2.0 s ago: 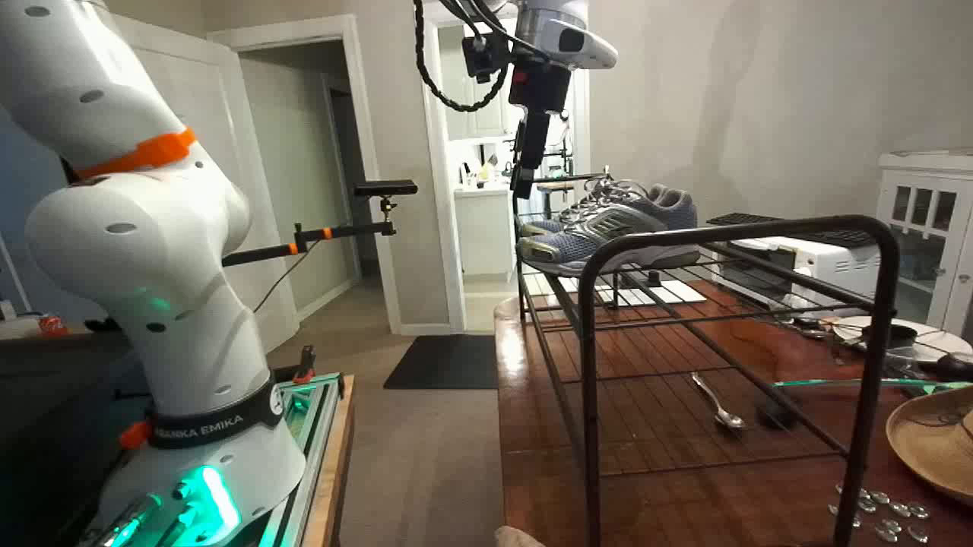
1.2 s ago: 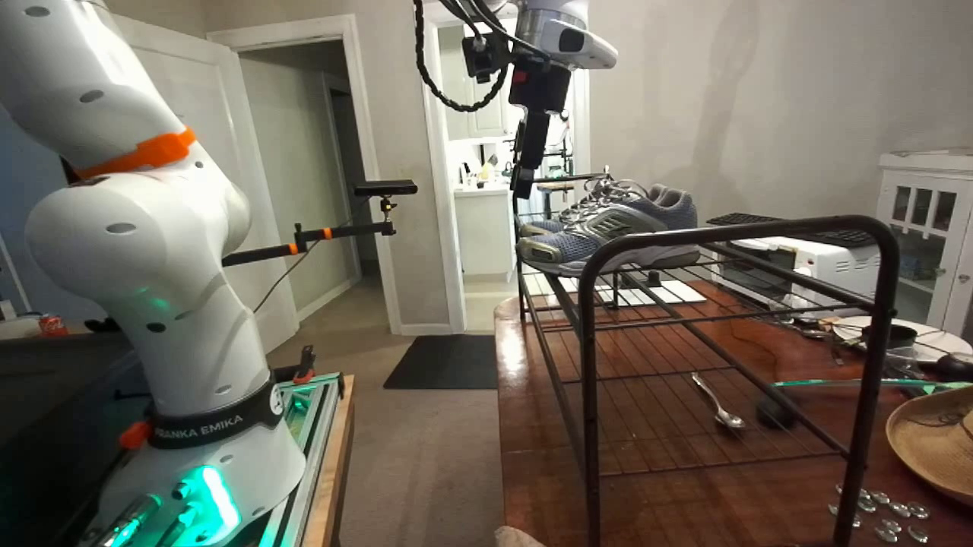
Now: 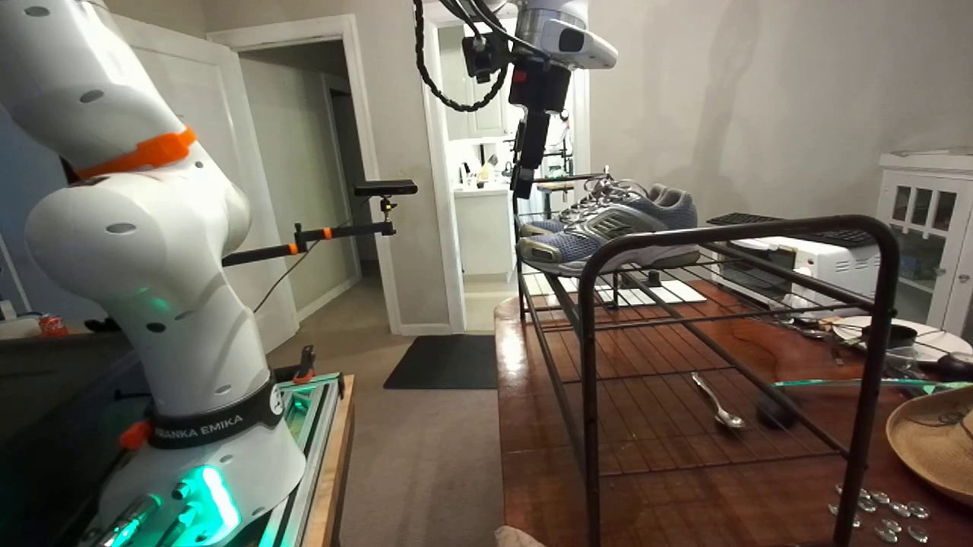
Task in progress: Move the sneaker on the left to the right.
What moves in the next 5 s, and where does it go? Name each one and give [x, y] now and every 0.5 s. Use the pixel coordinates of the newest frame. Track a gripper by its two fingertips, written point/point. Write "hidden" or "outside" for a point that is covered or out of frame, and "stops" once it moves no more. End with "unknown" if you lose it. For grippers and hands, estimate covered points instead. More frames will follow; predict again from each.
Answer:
gripper: [522, 199]/[516, 193] [522, 199]/[516, 193] [522, 199]/[516, 193] [522, 199]/[516, 193] [522, 199]/[516, 193] [539, 199]/[531, 192] [594, 184]/[574, 176] [621, 184]/[593, 174] [632, 189]/[600, 179] [639, 194]/[603, 185] [633, 203]/[614, 197]

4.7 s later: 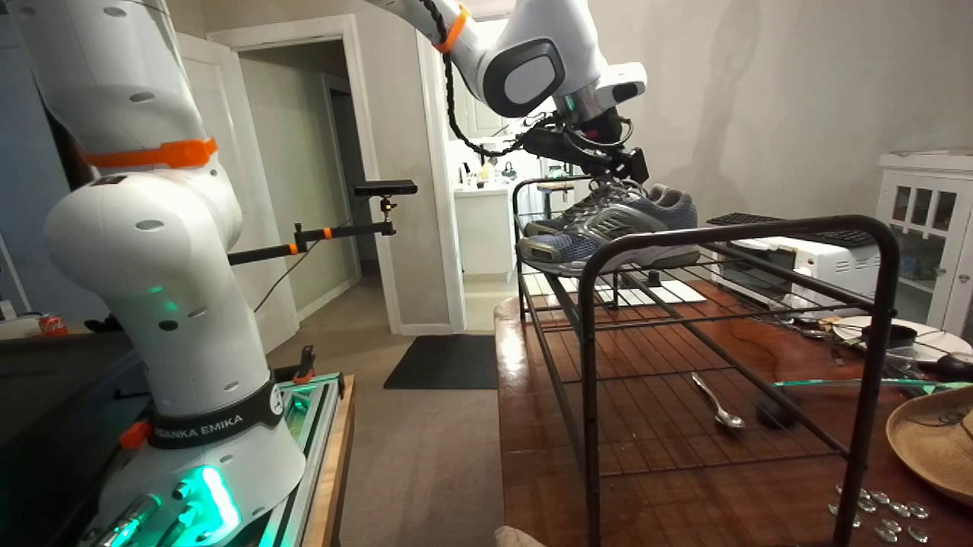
blue and gray sneaker: [607, 217] [607, 217] [609, 209] [614, 188] [619, 167] [615, 132] [618, 108] [623, 105] [626, 137] [630, 168] [623, 197]
gripper: [636, 200]/[606, 192] [629, 203]/[619, 200] [629, 201]/[624, 199] [634, 186]/[629, 184] [637, 150]/[633, 149] [634, 113]/[629, 112] [643, 88]/[638, 88] [651, 86]/[645, 87] [663, 114]/[656, 114] [659, 150]/[651, 150] [647, 174]/[640, 173]

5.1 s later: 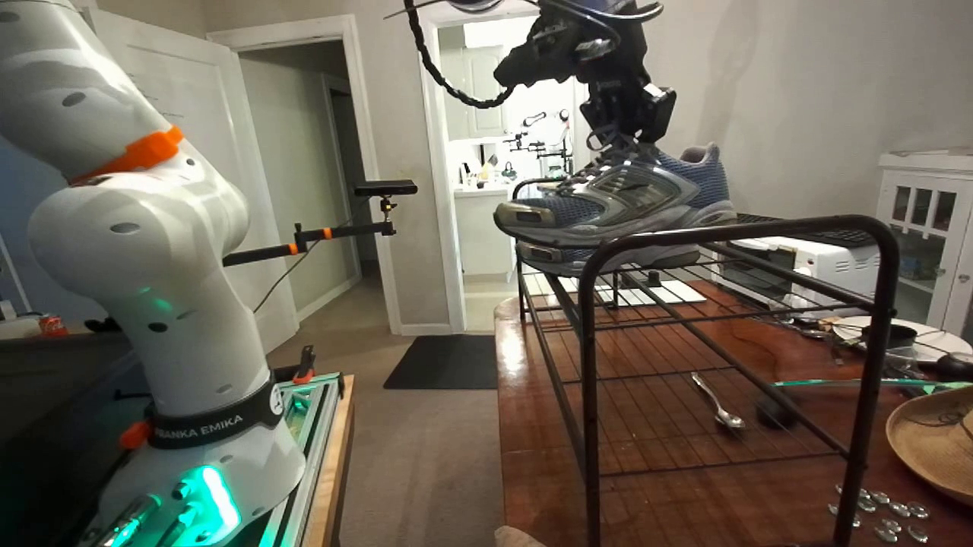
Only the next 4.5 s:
blue and gray sneaker: [622, 201] [617, 216] [620, 223] [623, 235] [625, 246] stops
gripper: [646, 176]/[639, 175] [642, 187]/[635, 185] [646, 191]/[639, 189] [656, 205]/[649, 203] [655, 220]/[648, 218] [682, 190]/[650, 180] [687, 166]/[653, 164] [654, 141]/[627, 144] [639, 115]/[613, 122] [626, 88]/[602, 99]

